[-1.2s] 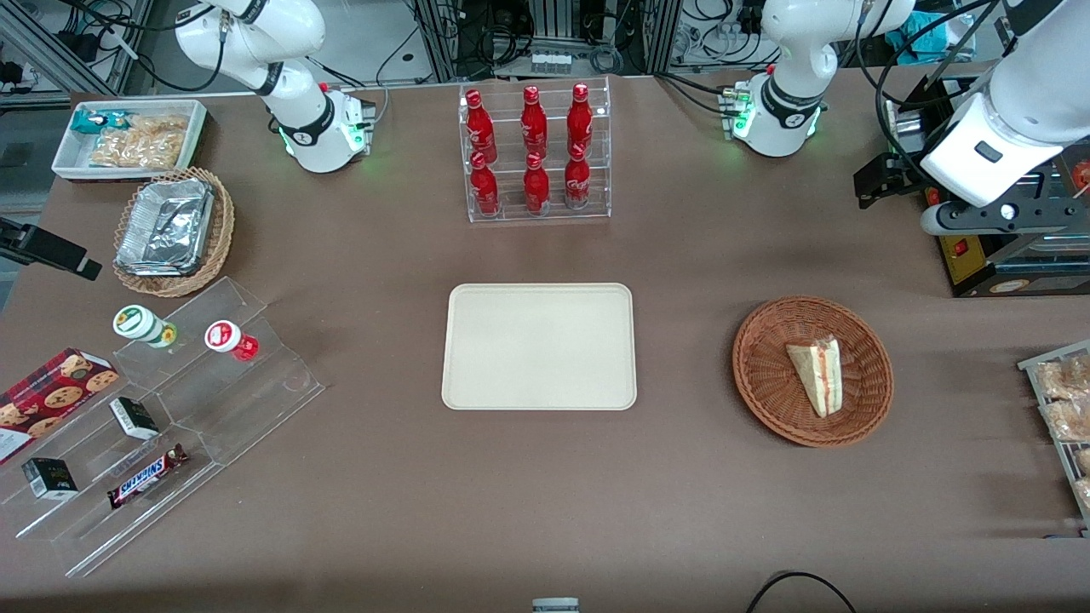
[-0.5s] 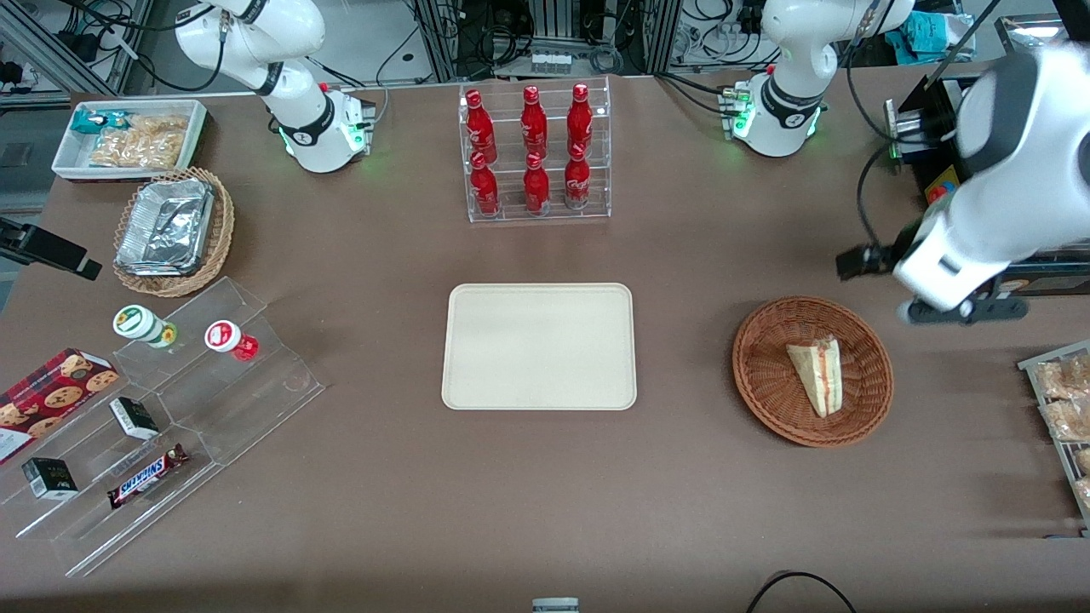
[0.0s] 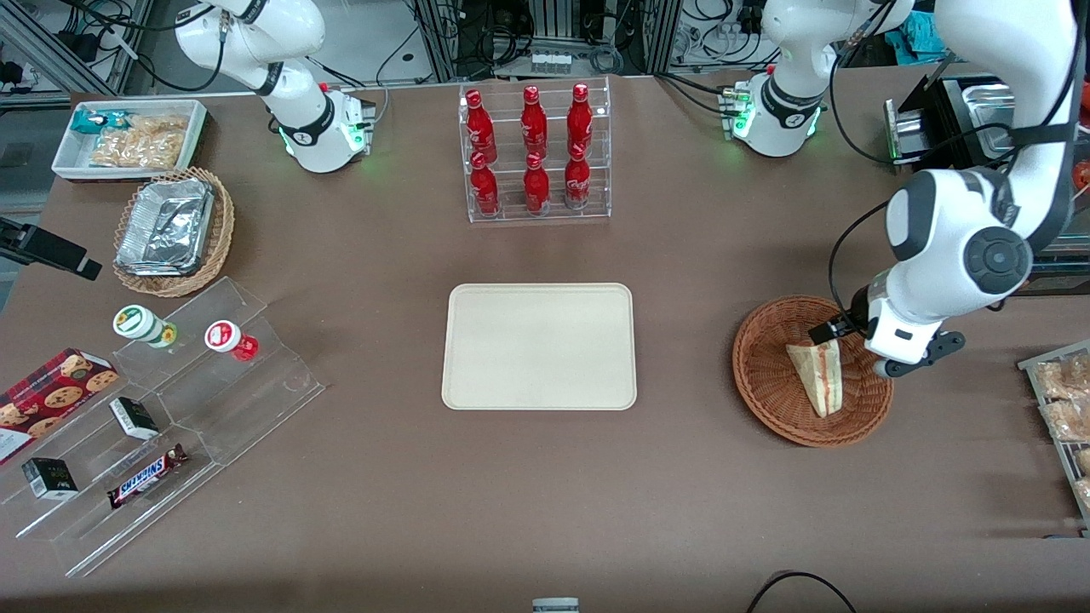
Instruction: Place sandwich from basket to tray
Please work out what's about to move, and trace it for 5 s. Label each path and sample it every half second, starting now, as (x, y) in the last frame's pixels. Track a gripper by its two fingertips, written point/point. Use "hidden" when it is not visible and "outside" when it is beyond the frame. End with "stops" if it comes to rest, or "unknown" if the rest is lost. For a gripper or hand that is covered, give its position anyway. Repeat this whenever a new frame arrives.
wedge sandwich: (817, 375) (817, 375) (817, 375) (817, 376) (809, 370) (754, 358) (667, 346) (579, 334) (558, 343) (540, 351) (540, 351)
gripper: (816, 337)/(860, 316) (809, 346)/(849, 324) (803, 362)/(841, 341) (797, 371)/(826, 353) (807, 366)/(816, 361) (730, 319)/(740, 317) (652, 289)/(661, 287) (571, 307)/(580, 304) (539, 308)/(551, 306) (522, 325)/(564, 318) (605, 352)/(657, 330)

